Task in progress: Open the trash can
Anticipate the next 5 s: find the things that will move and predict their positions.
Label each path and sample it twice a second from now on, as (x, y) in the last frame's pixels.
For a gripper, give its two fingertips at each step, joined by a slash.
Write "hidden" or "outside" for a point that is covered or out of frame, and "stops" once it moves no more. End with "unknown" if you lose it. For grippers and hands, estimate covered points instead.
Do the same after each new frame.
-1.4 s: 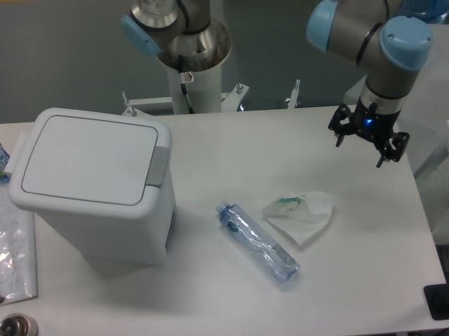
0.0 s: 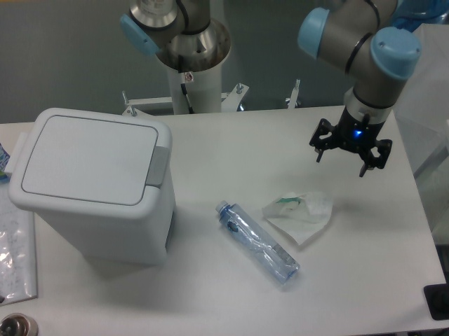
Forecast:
gripper: (360, 172)/(321, 159) (366, 176)/(321, 168) (315, 182)/(269, 169) (284, 178)/(238, 167) (249, 186)/(201, 171) (225, 187)/(176, 171) (223, 185)/(174, 169) (211, 176)/(163, 161) (204, 183)/(156, 167) stops

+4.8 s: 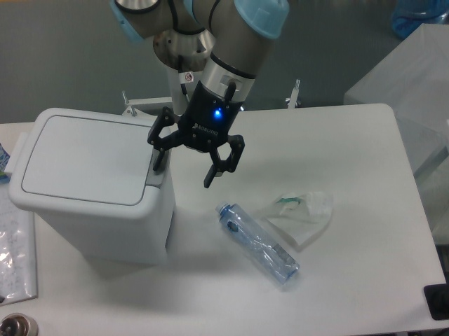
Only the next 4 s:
white trash can lid: (91, 160) (91, 160) (91, 160) (91, 160) (62, 143) (26, 123) stops
gripper: (205, 184)/(157, 168) (205, 185)/(157, 169) (205, 185)/(158, 169) (204, 186)/(157, 170) (205, 186)/(158, 170) (205, 183)/(157, 167) (206, 183)/(158, 167) (240, 191)/(189, 179) (329, 187)/(280, 181)

